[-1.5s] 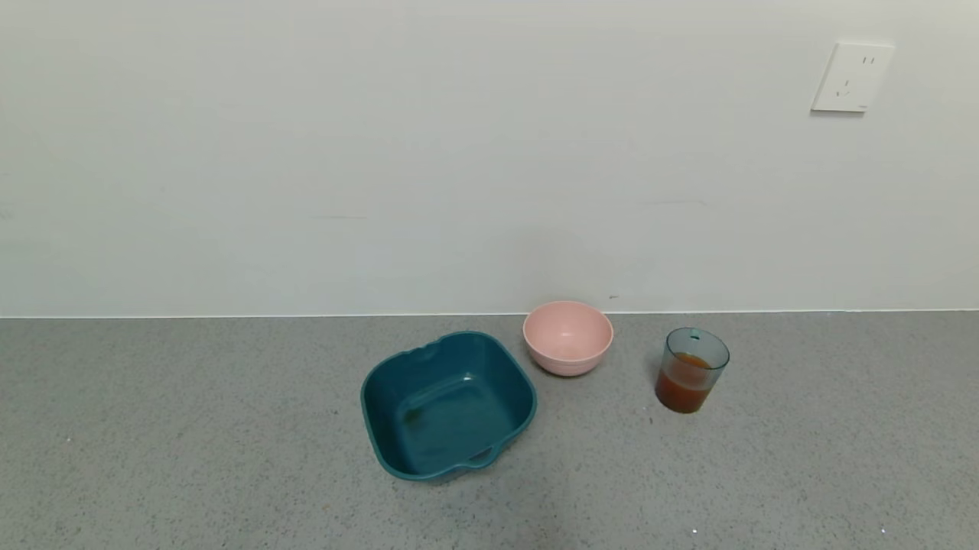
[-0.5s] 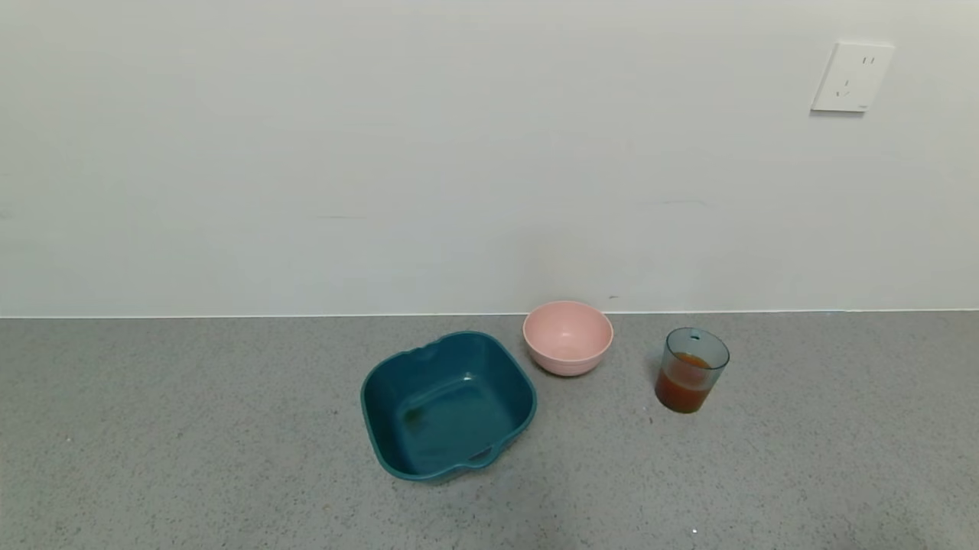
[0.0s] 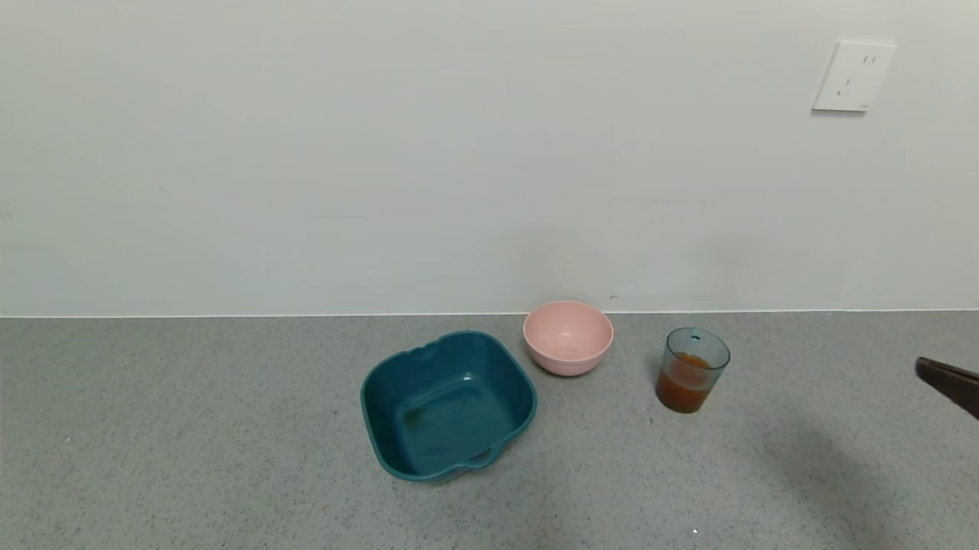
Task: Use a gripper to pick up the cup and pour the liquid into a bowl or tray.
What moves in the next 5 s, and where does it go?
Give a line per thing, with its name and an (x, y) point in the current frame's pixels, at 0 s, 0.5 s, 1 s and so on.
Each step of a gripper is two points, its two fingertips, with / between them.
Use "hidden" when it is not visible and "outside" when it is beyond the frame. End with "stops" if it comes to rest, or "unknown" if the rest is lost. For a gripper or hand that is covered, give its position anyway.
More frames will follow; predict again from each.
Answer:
robot's right gripper: (945, 364)/outside (788, 404)/(867, 384) (722, 428)/(791, 411) (688, 417)/(751, 403) (668, 399)/(727, 388) (660, 383)/(718, 375) (657, 379)/(714, 371) (654, 373)/(712, 369) stops

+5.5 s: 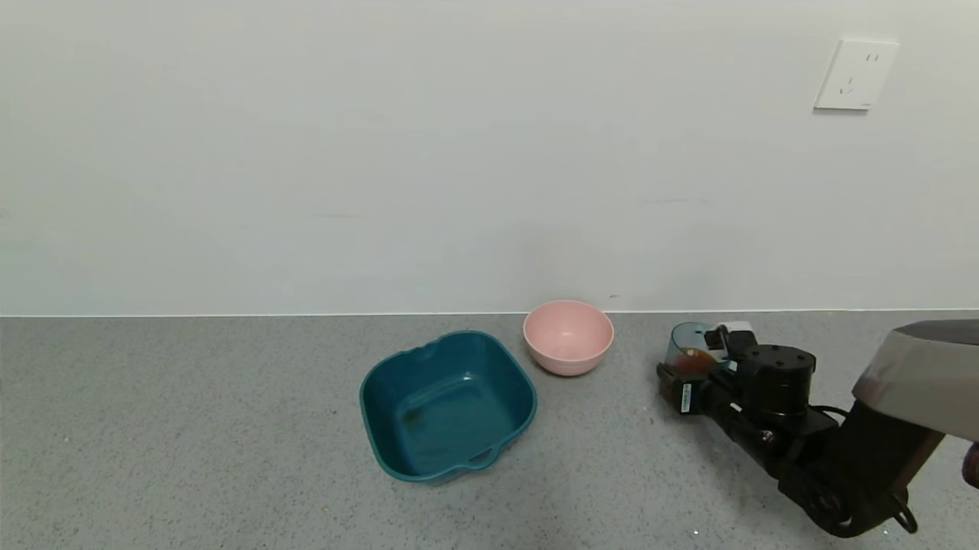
translucent blue cup: (695, 365) (691, 331) (663, 299) (628, 278) (586, 275) (544, 276) (519, 295) (506, 306) (502, 312) (498, 317) (496, 321)
robot's right gripper: (666, 366)/(712, 364) (664, 338)/(713, 333) (626, 309)/(676, 292) (603, 295)/(651, 271) (564, 293)/(608, 266) (525, 293)/(567, 262) (507, 317)/(545, 280) (498, 333)/(531, 292) (502, 339)/(530, 294) (514, 332)/(534, 286) (521, 333)/(535, 285)

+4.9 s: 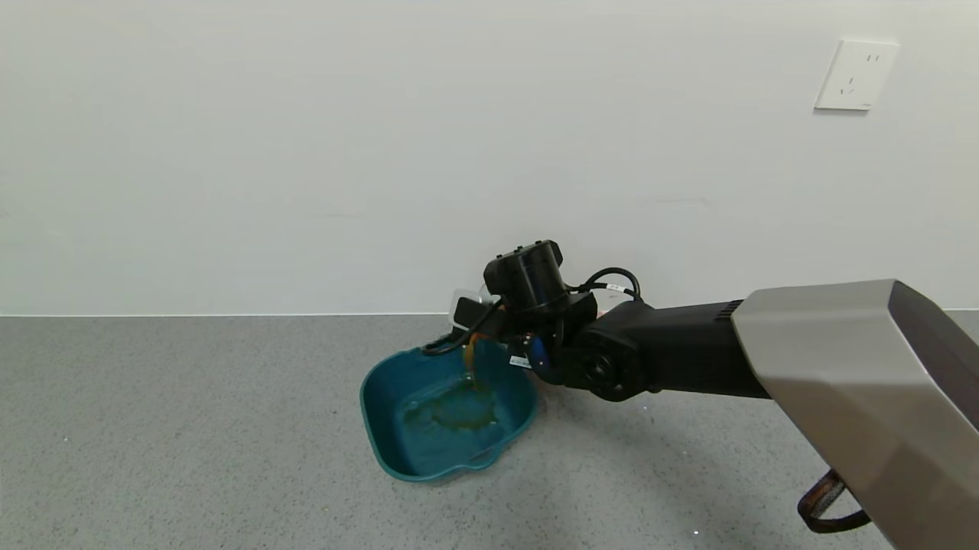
translucent blue cup: (496, 321) (497, 322) (499, 322) (501, 322) (502, 323) (504, 324) (506, 323) (506, 321) (505, 317) (507, 314) (537, 307)
robot's right gripper: (521, 333)/(535, 285) (522, 335)/(532, 286) (522, 340)/(527, 290) (525, 340)/(522, 290) (527, 340)/(517, 291) (531, 339)/(513, 292) (533, 339)/(510, 293) (532, 337)/(510, 291) (524, 335)/(514, 284) (524, 333)/(538, 280) (532, 339)/(576, 301)

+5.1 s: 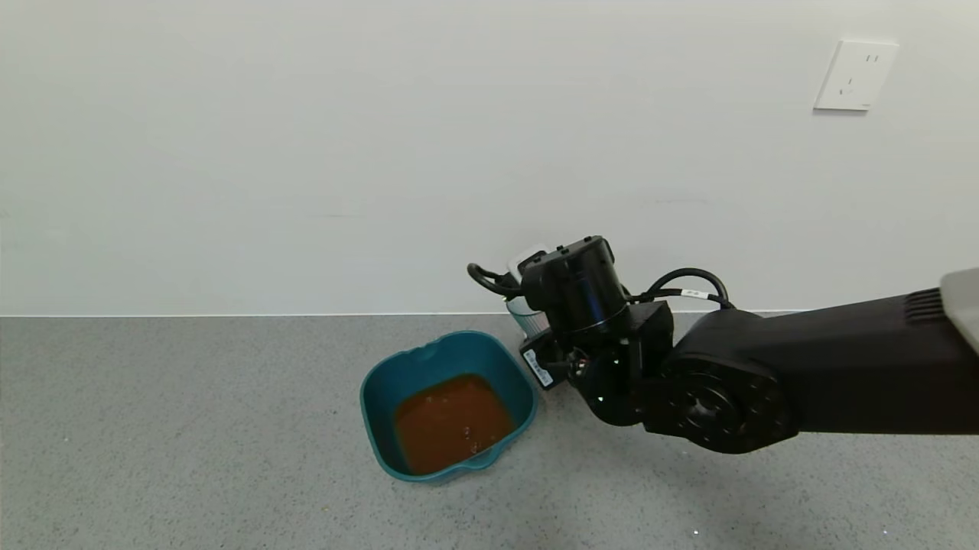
translucent blue cup: (546, 306) (591, 314) (652, 323) (699, 328) (697, 330) (684, 337) (678, 342) stops
robot's right gripper: (536, 336)/(587, 305) (560, 325)/(622, 313) (621, 330)/(683, 324) (665, 332)/(720, 332) (669, 333)/(717, 333) (662, 339)/(707, 339) (658, 343)/(701, 342) (654, 346)/(698, 345) (654, 348)/(698, 347) (651, 349)/(702, 347) (659, 354)/(716, 351)

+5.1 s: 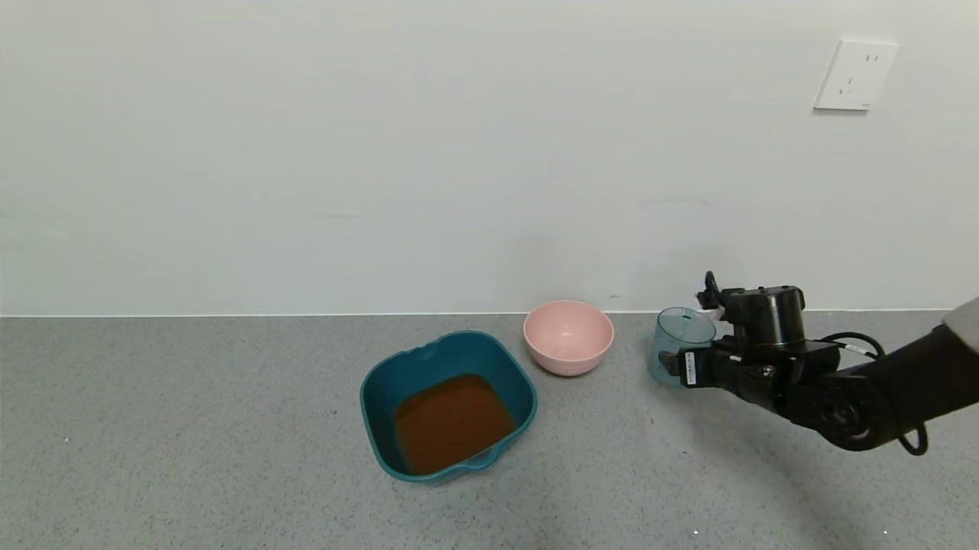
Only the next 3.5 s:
robot's right gripper: (667, 355)/(726, 351) (734, 359)/(809, 352) (917, 404)/outside outside outside outside outside outside

